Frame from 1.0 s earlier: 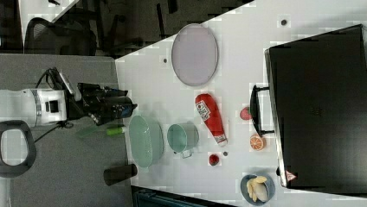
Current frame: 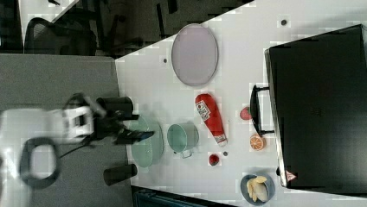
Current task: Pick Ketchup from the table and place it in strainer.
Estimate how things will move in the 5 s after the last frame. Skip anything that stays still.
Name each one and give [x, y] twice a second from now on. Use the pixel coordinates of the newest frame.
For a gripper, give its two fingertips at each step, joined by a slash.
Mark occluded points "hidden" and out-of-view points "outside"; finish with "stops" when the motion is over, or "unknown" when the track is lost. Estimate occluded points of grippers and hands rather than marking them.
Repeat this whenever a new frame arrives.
red ketchup bottle: [211, 118] [211, 118] [211, 118] [210, 118] [208, 117] [181, 118] [142, 114] [128, 127] [119, 141] [137, 142] [146, 142]
robot gripper: [154, 133]/[139, 117] [176, 125]/[163, 114] [197, 117]/[187, 112] [212, 114]/[202, 112] [218, 118]/[207, 115] [192, 117]/[181, 113] [155, 113]/[144, 111] [141, 127]/[131, 125] [130, 143]/[122, 142] [138, 146]/[128, 143] [141, 146]/[130, 143]

